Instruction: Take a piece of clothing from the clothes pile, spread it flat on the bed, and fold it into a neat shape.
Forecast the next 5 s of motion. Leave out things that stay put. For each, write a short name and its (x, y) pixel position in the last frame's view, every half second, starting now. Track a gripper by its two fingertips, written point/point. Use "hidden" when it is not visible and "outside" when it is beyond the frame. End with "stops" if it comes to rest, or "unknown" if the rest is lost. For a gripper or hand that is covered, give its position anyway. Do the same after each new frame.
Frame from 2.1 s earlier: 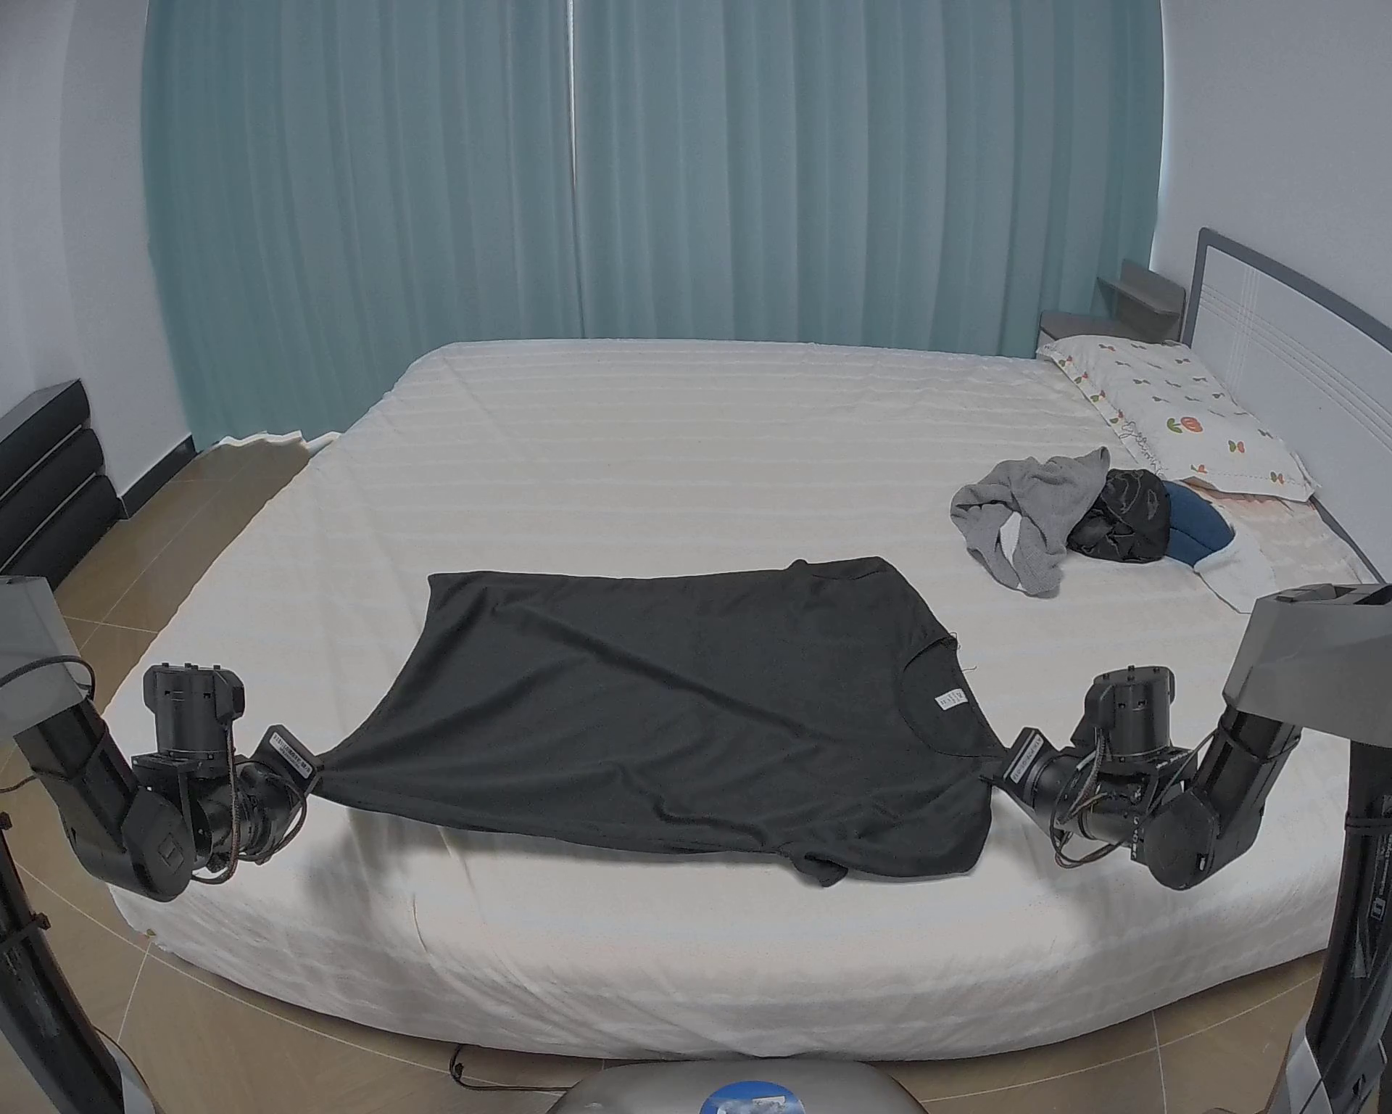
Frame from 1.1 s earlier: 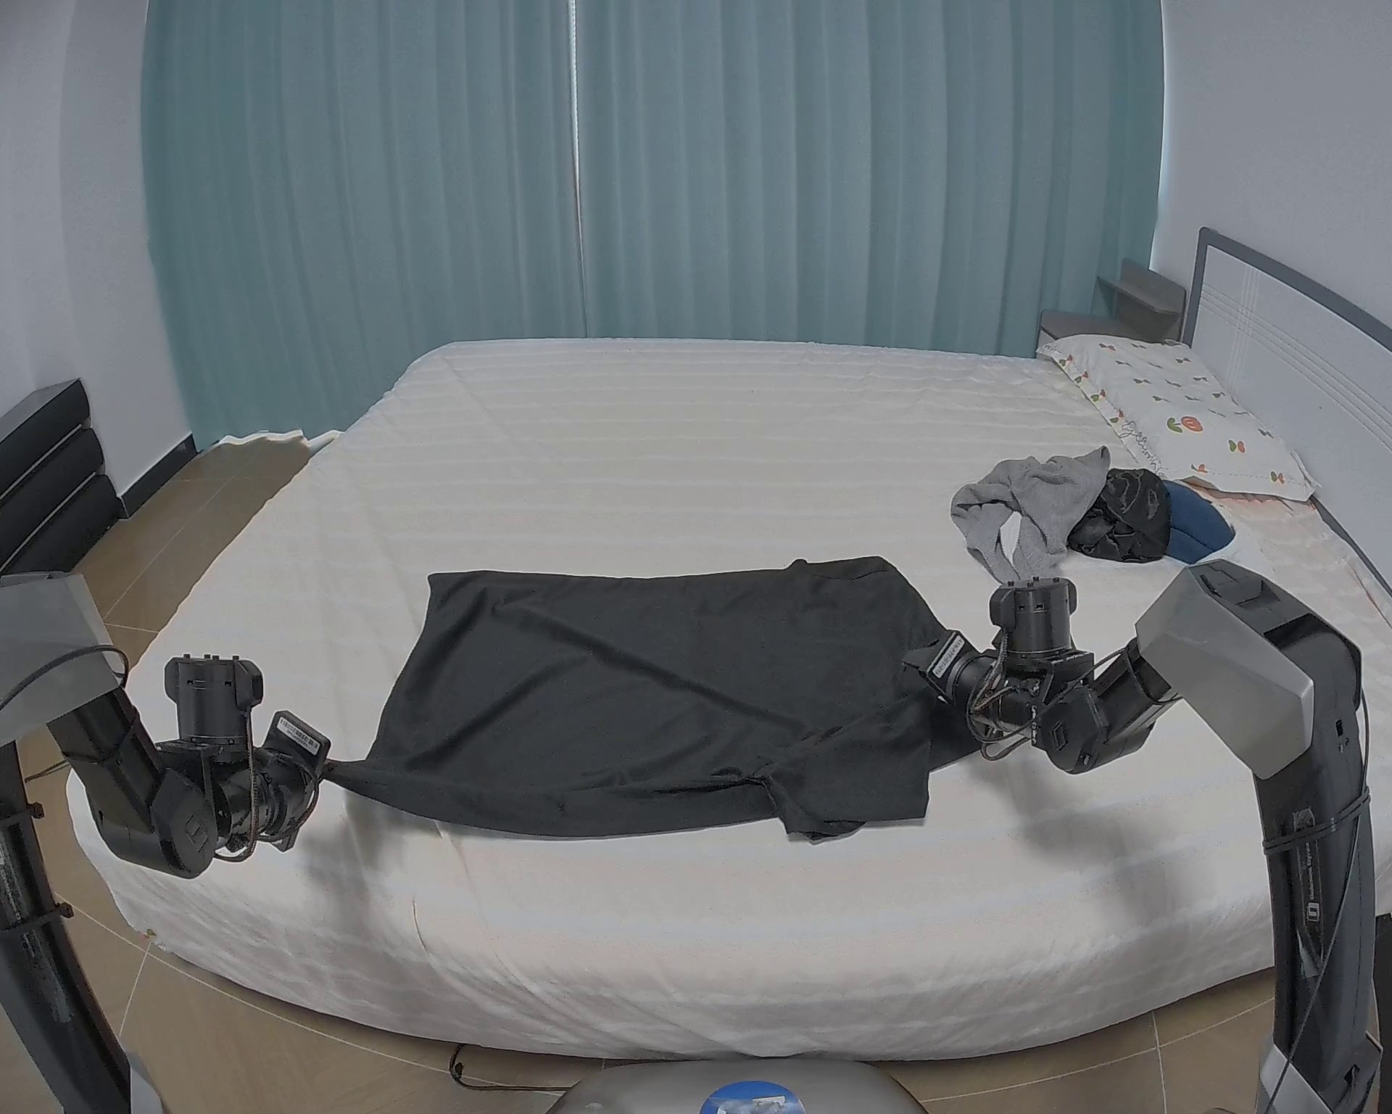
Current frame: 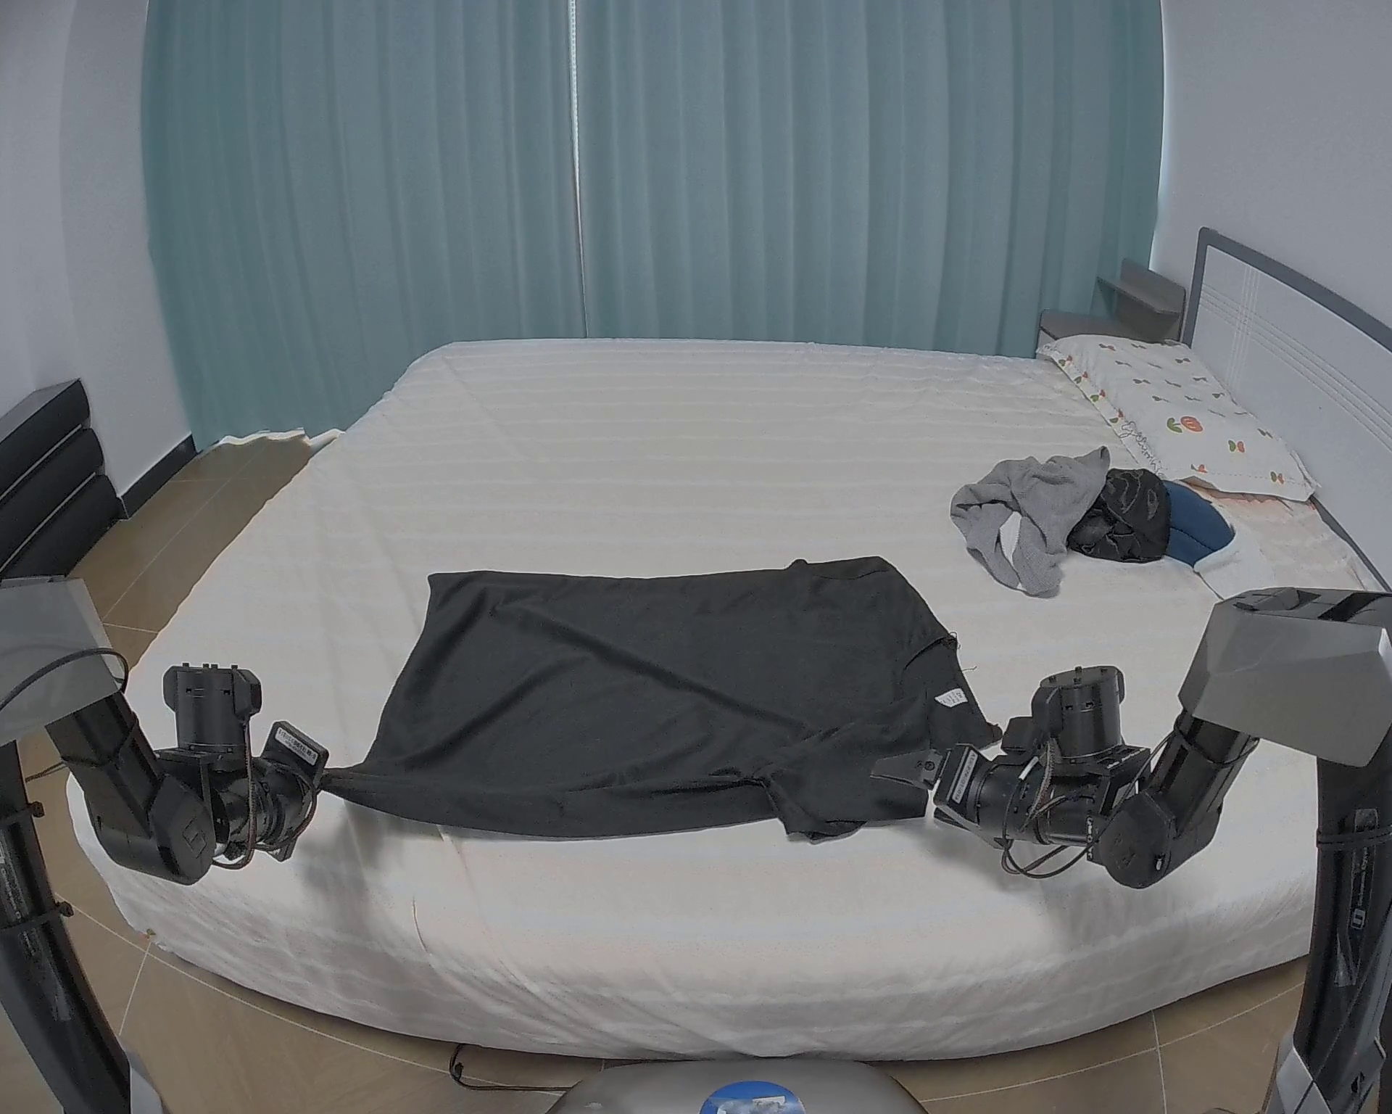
black T-shirt: (676, 701) (678, 702) (688, 721) (700, 755) (700, 766) (700, 777) (704, 782) (732, 785) (742, 815) (742, 833) (742, 833)
robot's left gripper: (321, 782)/(323, 776) (316, 782)/(318, 776) (314, 803)/(318, 798) (311, 888)/(315, 884) (304, 911)/(324, 900) (284, 905)/(356, 861) (284, 883)/(349, 826) (280, 865)/(339, 799) (289, 849)/(343, 776) (303, 793)/(353, 716) (360, 691)/(409, 617)
robot's right gripper: (873, 759)/(933, 802) (905, 799)/(909, 801) (975, 876)/(978, 878) (1002, 960)/(1006, 961) (996, 986)/(1014, 989) (960, 864)/(1025, 895) (962, 832)/(1020, 875) (972, 795)/(1023, 846) (976, 788)/(1023, 844) (982, 772)/(1023, 836) (991, 769)/(1031, 835)

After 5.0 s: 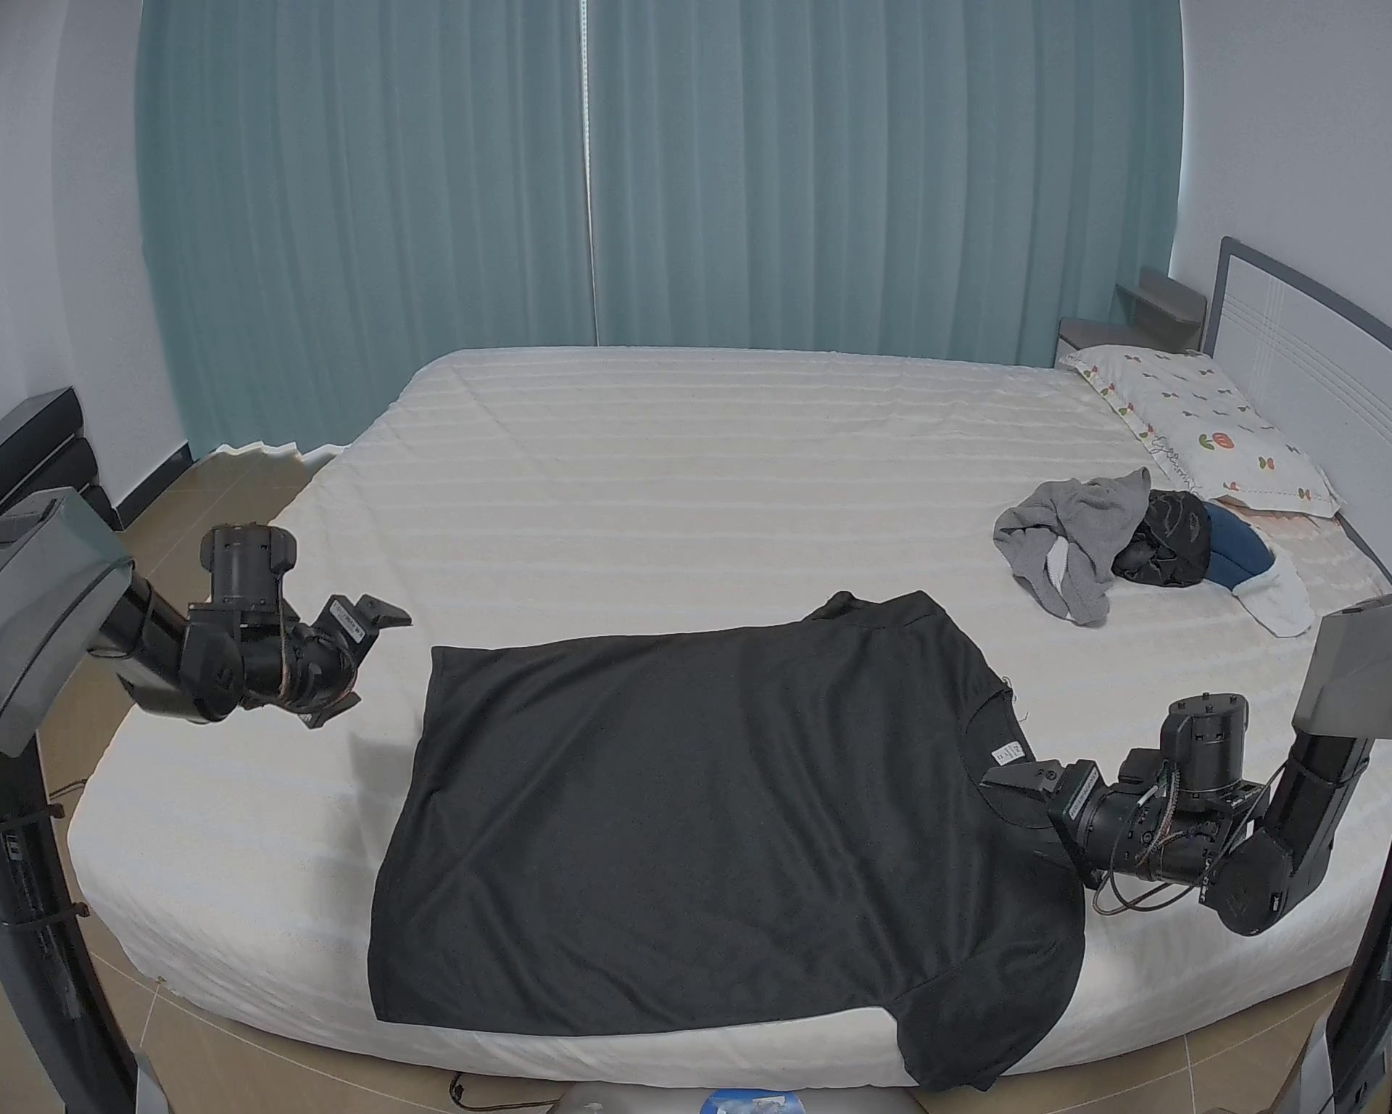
black T-shirt: (742, 833) (742, 833) (742, 833) (742, 833) (738, 826) (734, 814) (728, 806) stops
robot's left gripper: (360, 691)/(409, 617) (424, 634)/(474, 570) (424, 663)/(478, 606) (438, 657)/(460, 635) (431, 620)/(433, 616) (420, 578)/(423, 574) (412, 558)/(415, 555) (417, 565)/(420, 562) (425, 574)/(428, 571) (430, 584)/(433, 581) (403, 623)/(450, 566)
robot's right gripper: (991, 769)/(1031, 835) (1002, 769)/(1041, 836) (998, 779)/(1038, 845) (996, 781)/(1036, 848) (1005, 758)/(1041, 825) (1051, 733)/(1082, 801) (1049, 770)/(1086, 829) (1038, 803)/(1080, 854) (1076, 818)/(1079, 820) (1081, 814)/(1083, 817) (1057, 784)/(1101, 837)

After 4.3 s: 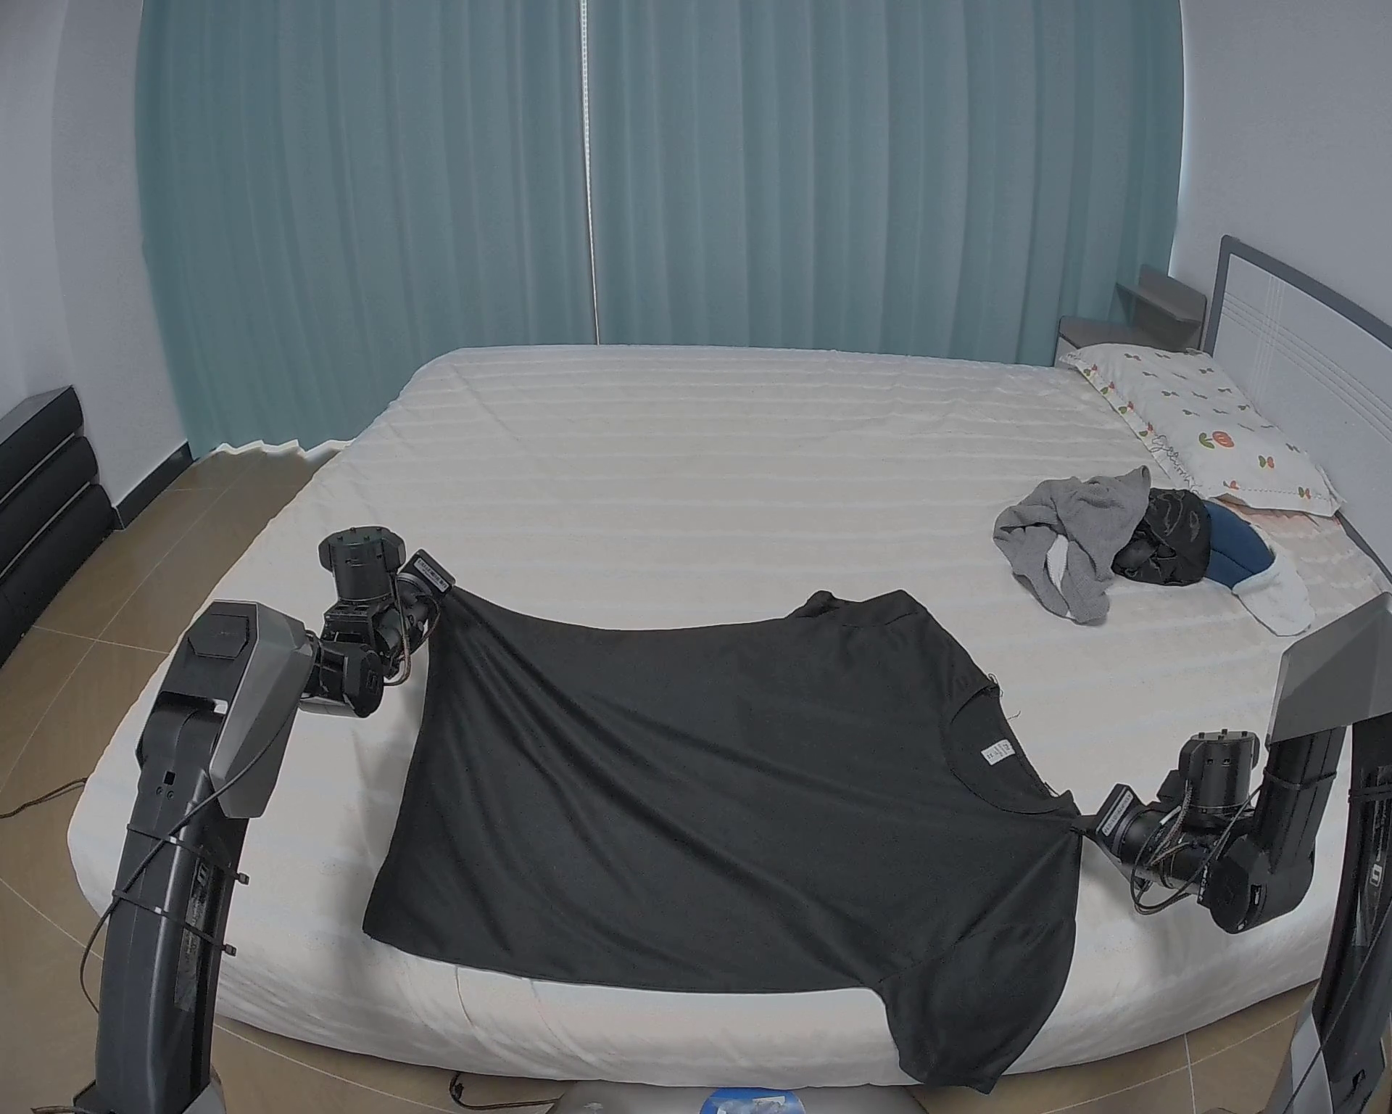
black T-shirt: (731, 807) (730, 804) (729, 801) (729, 799) (729, 750) (729, 736) (729, 735) (721, 738) (716, 740) stops
robot's left gripper: (429, 580)/(432, 577) (411, 611)/(454, 561) (384, 638)/(427, 572) (368, 739)/(412, 663) (368, 844)/(421, 774) (377, 831)/(436, 768) (401, 828)/(405, 825) (356, 850)/(359, 847) (356, 852)/(360, 849) (351, 863)/(355, 861) (347, 859)/(351, 856)
robot's right gripper: (1082, 813)/(1085, 816) (1065, 801)/(1091, 832) (1059, 777)/(1102, 832) (1051, 779)/(1094, 835) (1047, 775)/(1090, 830) (1044, 775)/(1087, 830) (1032, 787)/(1078, 840) (990, 810)/(1041, 857) (1016, 852)/(1024, 858) (1039, 880)/(1043, 881) (1011, 864)/(1066, 889)

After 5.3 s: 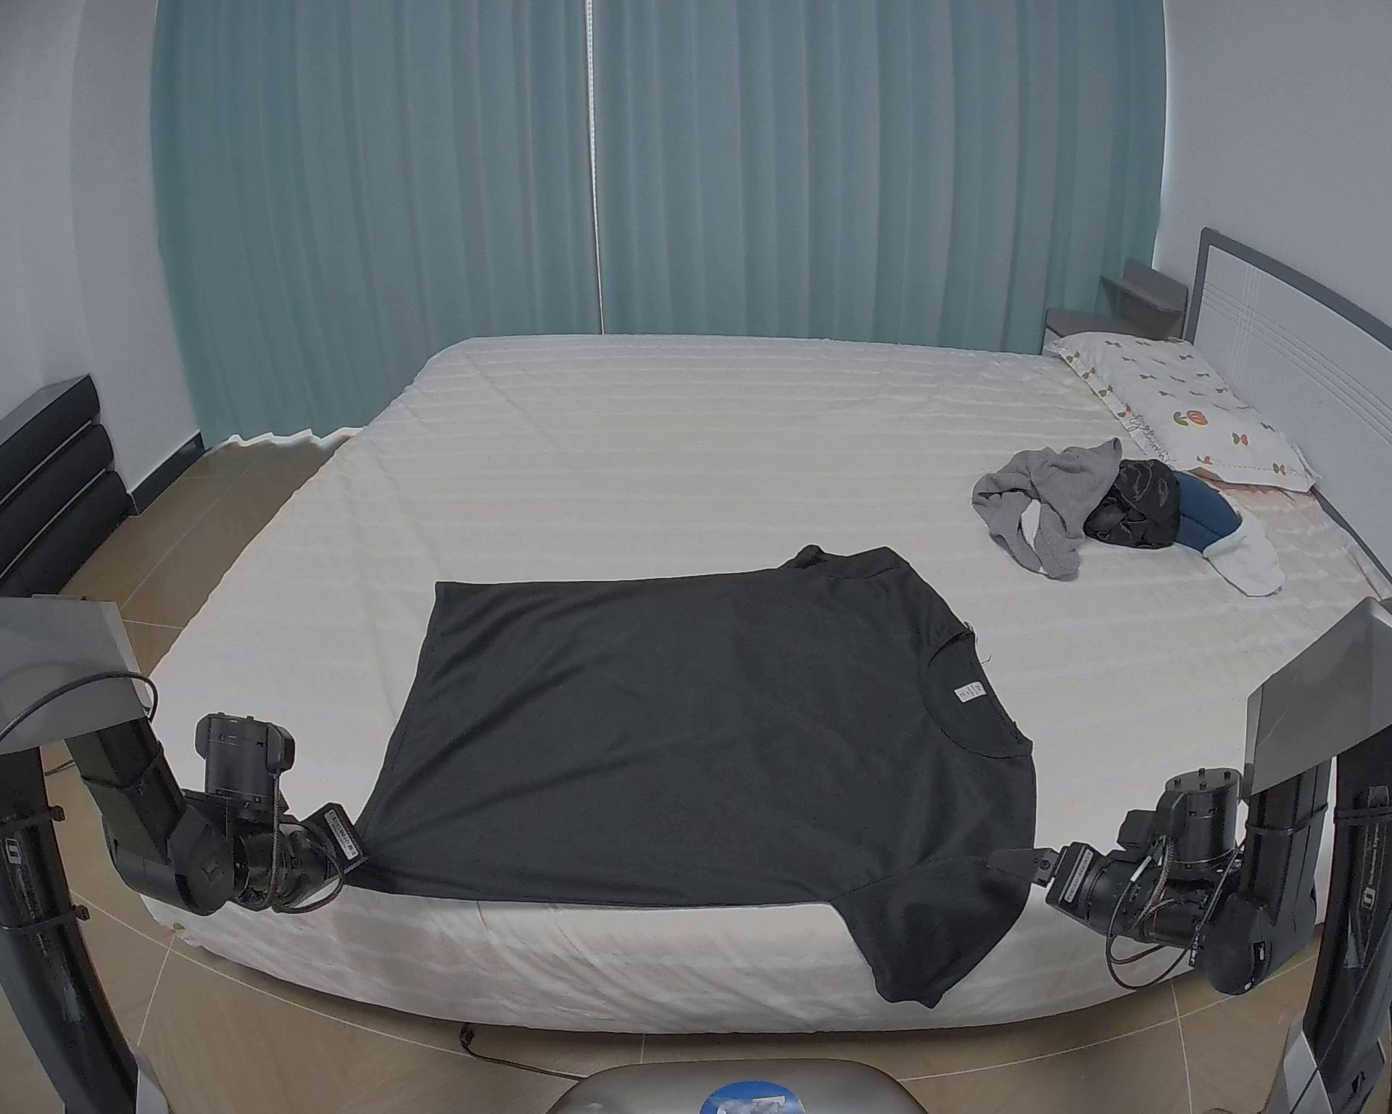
black T-shirt: (711, 744) (709, 744) (709, 745) (709, 746) (714, 746) (723, 746) (755, 757) (757, 812) (759, 825) stops
robot's left gripper: (347, 859)/(351, 856) (348, 859)/(352, 857) (349, 860)/(353, 858) (332, 870)/(373, 843) (311, 853)/(376, 797) (304, 838)/(361, 776) (307, 838)/(364, 775) (312, 841)/(368, 777) stops
robot's right gripper: (994, 847)/(1050, 883) (1009, 861)/(1017, 866) (1026, 889)/(1029, 890) (1015, 875)/(1049, 891) (1034, 809)/(1088, 845) (1042, 789)/(1094, 828) (1036, 769)/(1083, 816) (999, 737)/(1048, 782) (947, 627)/(1002, 676) (935, 572)/(990, 614) (948, 588)/(997, 626)

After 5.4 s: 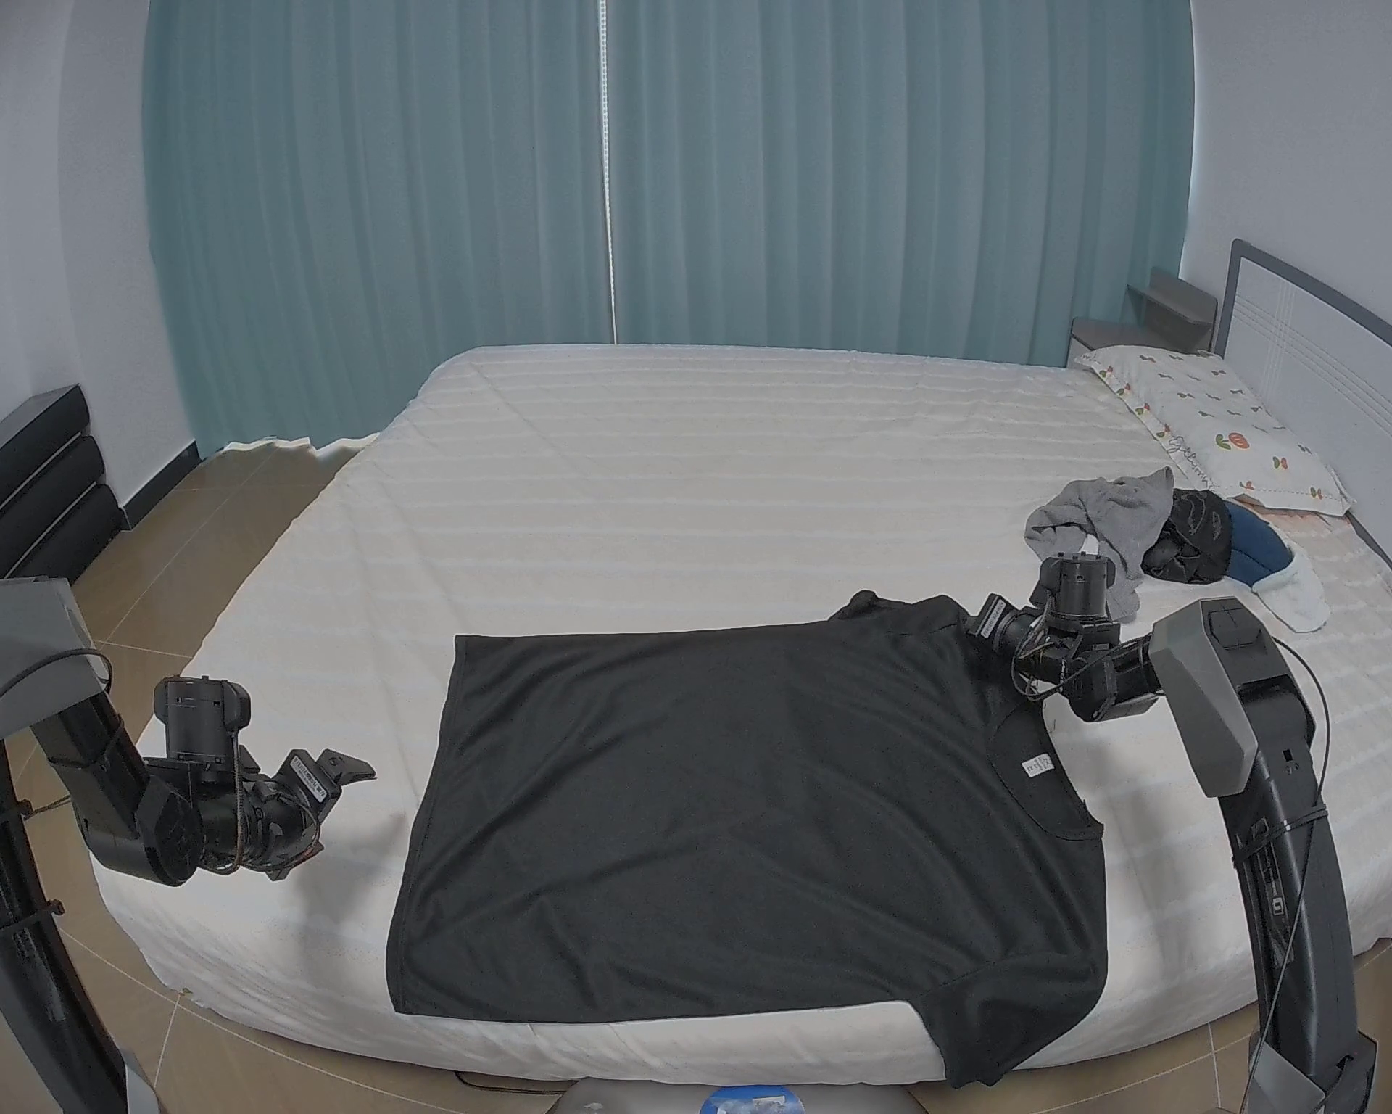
robot's left gripper: (320, 844)/(370, 774) (321, 844)/(371, 774) (325, 845)/(375, 775) (327, 847)/(378, 777) (329, 850)/(380, 781) (329, 851)/(380, 781) (328, 850)/(379, 781) (329, 850)/(379, 781) (329, 848)/(380, 779) (346, 784)/(397, 714) (389, 691)/(441, 624)
robot's right gripper: (977, 613)/(980, 615) (983, 647)/(986, 648) (954, 602)/(1006, 635) (956, 620)/(993, 643) (983, 660)/(986, 661) (996, 679)/(999, 680) (972, 694)/(1022, 705) (954, 613)/(1005, 644) (936, 633)/(973, 657) (972, 597)/(975, 600) (990, 561)/(992, 563)

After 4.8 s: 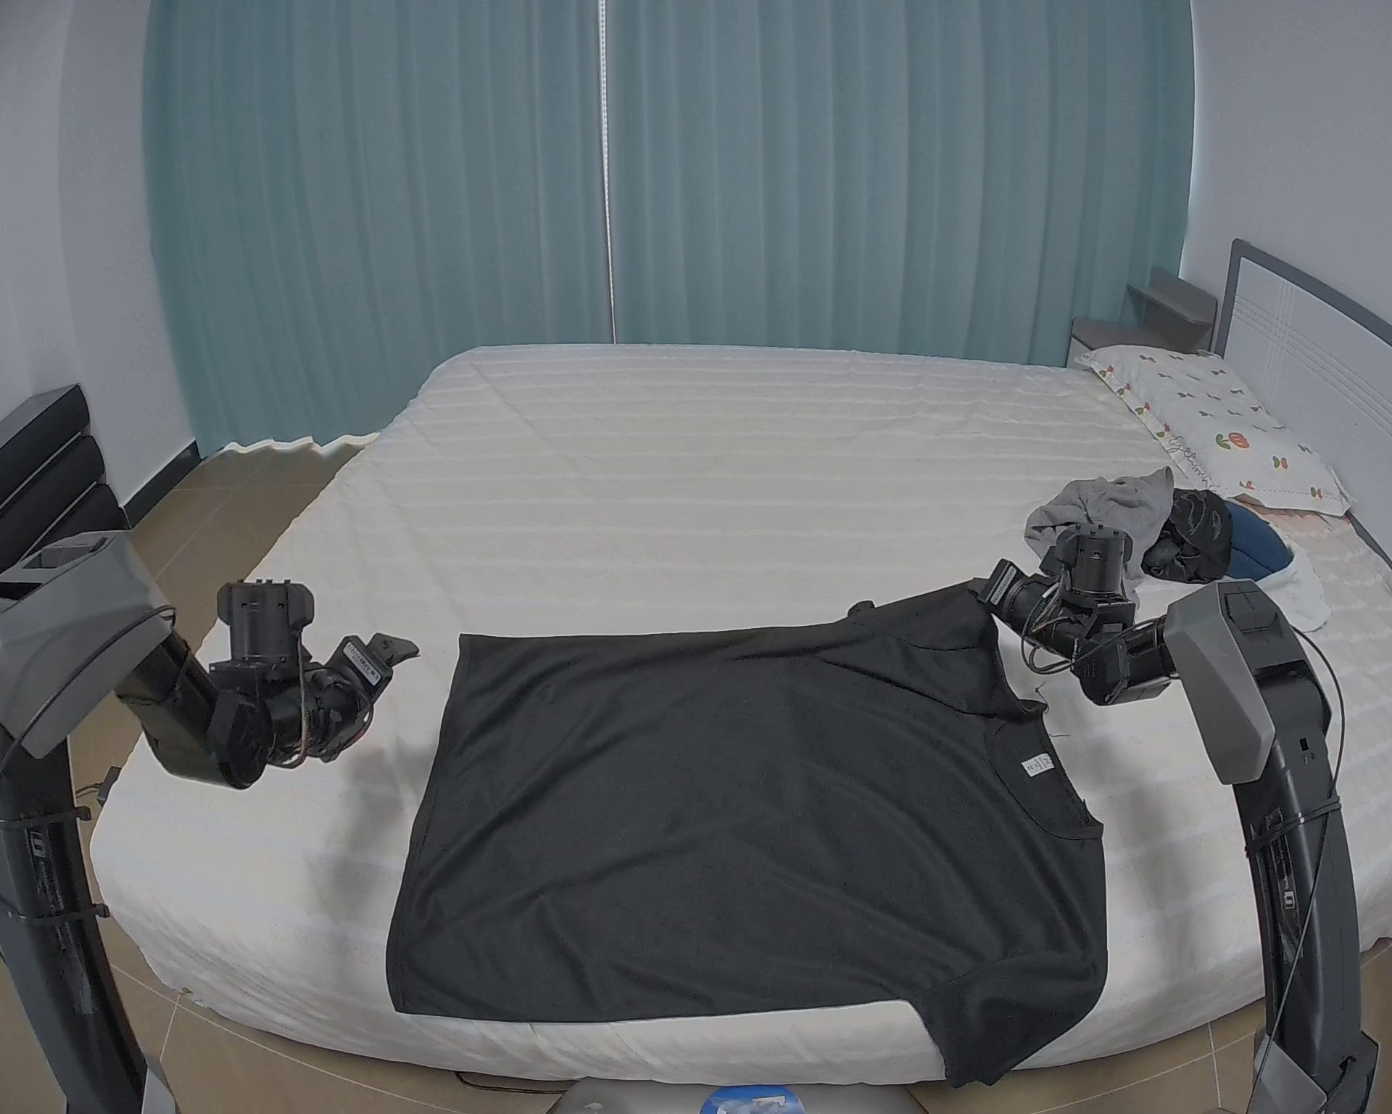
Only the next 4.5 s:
robot's left gripper: (368, 715)/(419, 646) (425, 679)/(477, 616) (474, 673)/(521, 622) (475, 634)/(477, 631) (447, 596)/(449, 592) (451, 607)/(453, 604) (430, 651)/(475, 589) (399, 643)/(445, 575) (388, 627)/(435, 554) (368, 765)/(426, 687)
robot's right gripper: (981, 572)/(983, 575) (994, 560)/(996, 563) (994, 563)/(997, 565) (994, 560)/(996, 562) (1001, 514)/(1004, 516) (987, 554)/(989, 556) (961, 550)/(1007, 592) (988, 590)/(1035, 639) (1009, 610)/(1056, 668) (1022, 701)/(1072, 759)

